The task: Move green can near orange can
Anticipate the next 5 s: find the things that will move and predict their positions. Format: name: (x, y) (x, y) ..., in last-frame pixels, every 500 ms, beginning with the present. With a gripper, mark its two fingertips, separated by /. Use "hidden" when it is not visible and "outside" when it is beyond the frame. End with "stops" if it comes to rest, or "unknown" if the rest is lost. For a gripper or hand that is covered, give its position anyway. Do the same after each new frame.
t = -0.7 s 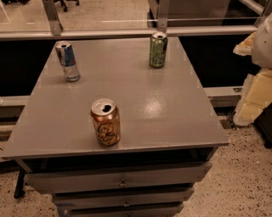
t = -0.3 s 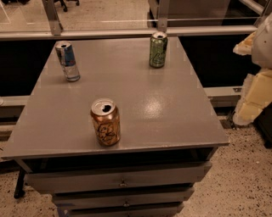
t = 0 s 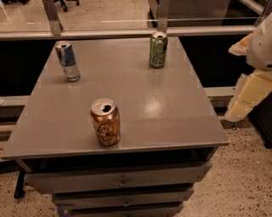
green can: (158, 50) (158, 50) (158, 50) (158, 50) (158, 50) (158, 50) (159, 50) (160, 50) (164, 51) (169, 55) (175, 72)
robot gripper with yellow fingers: (228, 118)/(230, 50) (202, 106)/(212, 49) (181, 92)/(198, 47) (165, 78)/(187, 43) (153, 67)/(179, 38) (152, 62)/(173, 41) (151, 57)/(167, 43) (152, 54)/(164, 45) (156, 55)/(166, 46) (160, 60)/(169, 50) (169, 81)/(175, 64)

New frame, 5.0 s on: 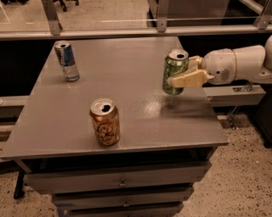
green can: (175, 72) (180, 94) (175, 111) (159, 119) (147, 122) (135, 122) (129, 120) (126, 118) (126, 117) (128, 113) (128, 113)
orange can: (106, 122) (106, 122) (106, 122) (106, 122) (105, 122) (104, 122) (102, 121) (100, 120) stops
robot gripper with yellow fingers: (169, 81)/(175, 64) (175, 106)/(179, 85) (170, 125)/(174, 102) (155, 133)/(159, 109) (142, 136)/(146, 111) (129, 136)/(135, 111) (123, 134)/(128, 110) (120, 131)/(126, 109) (120, 130)/(125, 108) (127, 132)/(131, 102) (143, 141)/(144, 89)

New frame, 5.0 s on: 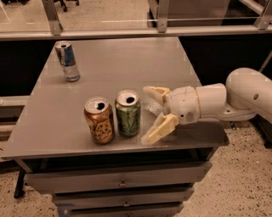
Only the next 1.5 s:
robot gripper with yellow fingers: (143, 141)/(144, 89) (162, 123)/(166, 73) (182, 106)/(188, 57) (195, 94)/(202, 46)

